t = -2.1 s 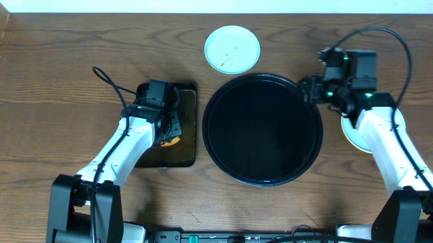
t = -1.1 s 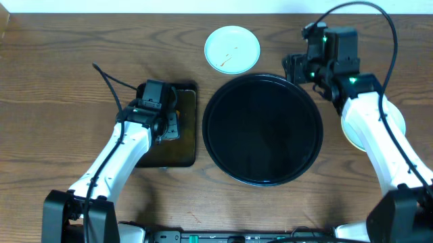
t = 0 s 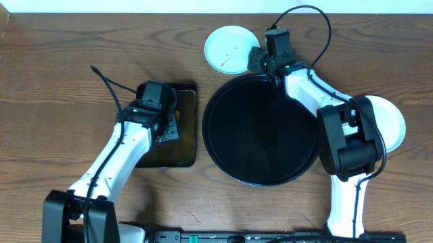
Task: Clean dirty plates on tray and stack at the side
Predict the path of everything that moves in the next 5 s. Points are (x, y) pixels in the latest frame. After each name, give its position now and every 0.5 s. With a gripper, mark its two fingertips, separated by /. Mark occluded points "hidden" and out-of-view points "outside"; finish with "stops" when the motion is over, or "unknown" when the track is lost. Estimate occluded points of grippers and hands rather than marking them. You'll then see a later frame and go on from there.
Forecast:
stained pale green plate: (232, 49) (232, 49) (232, 49) (232, 49) (233, 51) (259, 52) (293, 58) (297, 75) (278, 99) (256, 123) (256, 123)
robot's right gripper: (251, 54)/(267, 58) (250, 54)/(263, 60) (252, 55)/(261, 59) (254, 56)/(260, 59) (256, 59)/(258, 60) (286, 60)/(286, 60) (320, 72)/(320, 72) (326, 81)/(326, 81) (306, 107)/(306, 107) (284, 121)/(284, 121) (284, 122)/(284, 122)

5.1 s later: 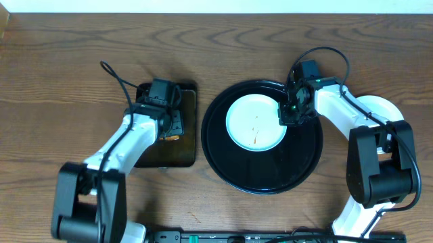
orange and green sponge: (170, 129) (169, 130) (167, 132) (167, 132) (168, 124) (163, 84) (155, 68) (141, 49) (148, 61) (160, 81) (170, 99)
robot's left gripper: (156, 128)/(175, 126) (165, 125)/(170, 124) (156, 124)/(177, 123) (158, 125)/(171, 124) (163, 124)/(164, 124) (159, 88)/(160, 88) (147, 69)/(149, 69) (134, 50)/(136, 50) (129, 41)/(131, 41) (152, 75)/(154, 75) (165, 104)/(166, 104)

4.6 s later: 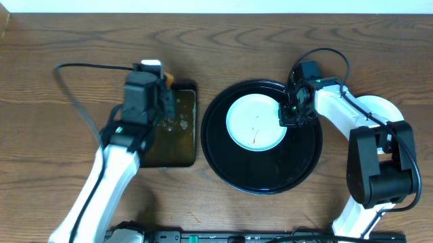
orange and green sponge: (162, 85) (172, 102) (182, 119) (224, 115) (264, 124) (264, 128) (258, 131) (253, 134) hidden hidden (214, 122)
robot's left gripper: (157, 89)/(159, 89) (165, 105)/(166, 105) (179, 116)/(180, 116) (223, 114)/(224, 114) (262, 121)/(263, 121) (259, 126)/(260, 126) (236, 130)/(237, 130) (245, 125)/(246, 125) (252, 131)/(253, 131) (231, 118)/(232, 118) (215, 109)/(216, 109)

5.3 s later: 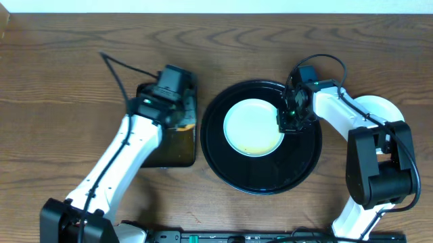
stained pale green plate: (254, 128) (244, 130) (233, 132) (228, 135) (228, 135) (228, 135) (227, 135) (236, 135) (249, 132) (271, 118) (281, 111)
round black tray: (261, 137) (252, 138) (242, 139) stops
orange and green sponge: (185, 119) (174, 126) stops
rectangular black water basin: (166, 125) (160, 124) (153, 124) (147, 125) stops
robot's left gripper: (178, 113)/(179, 113) (167, 118)/(168, 118) stops
robot's right gripper: (280, 130)/(283, 130) (269, 126)/(269, 126) (265, 126)/(265, 126) (260, 129)/(262, 130) (260, 132)/(264, 133) (257, 127)/(264, 126) (255, 130)/(263, 129) (256, 136)/(260, 136) (283, 132)/(283, 132) (302, 115)/(302, 115) (306, 95)/(306, 95)

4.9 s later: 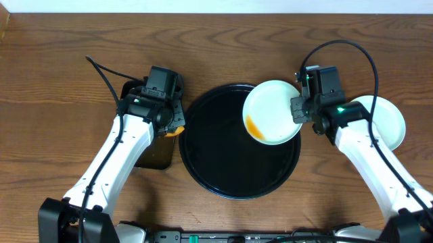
stained pale green plate: (273, 112) (311, 105) (312, 103) (312, 103) (312, 103) (306, 106) (294, 108) (283, 108) (280, 118) (276, 124) (271, 115)
robot's right gripper: (303, 101)/(303, 101) (298, 87)/(298, 87) (315, 95)/(327, 96) (325, 119)/(339, 132) (314, 119)/(325, 135) (314, 128)/(318, 134) (314, 124)/(314, 124) (311, 109)/(311, 109) (306, 113)/(315, 114) (303, 120)/(306, 120) (299, 115)/(299, 115)

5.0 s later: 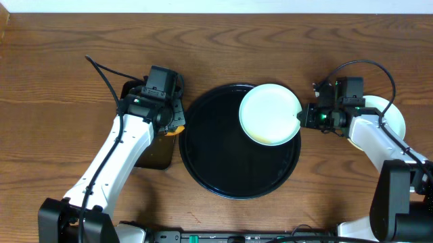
stained pale green plate: (271, 115) (267, 112) (268, 109) (273, 104) (306, 107) (373, 115) (374, 122) stops
round black tray: (239, 141) (239, 141) (239, 141) (239, 141) (239, 141) (239, 141) (239, 141) (239, 141) (249, 139) (259, 136) (269, 134)
orange and green sponge: (174, 126) (174, 126) (174, 126) (174, 126) (174, 126) (174, 126) (173, 126) (168, 126) (168, 128) (167, 131) (166, 133)
robot's left gripper: (167, 117)/(169, 117) (167, 117)/(169, 117) (167, 117)/(169, 117) (167, 117)/(169, 117) (167, 117)/(169, 117) (167, 117)/(169, 117) (166, 118)/(168, 118) (161, 118)/(162, 118) (161, 119)/(162, 118) (152, 116)/(154, 116) (161, 127)/(163, 126)
robot's right gripper: (299, 115)/(299, 115) (302, 99)/(302, 99) (290, 96)/(290, 96) (293, 90)/(293, 90) (338, 101)/(338, 101) (410, 126)/(412, 128) (320, 112)/(327, 113) (286, 127)/(289, 127) (311, 120)/(314, 120) (299, 112)/(308, 112) (299, 116)/(308, 116)

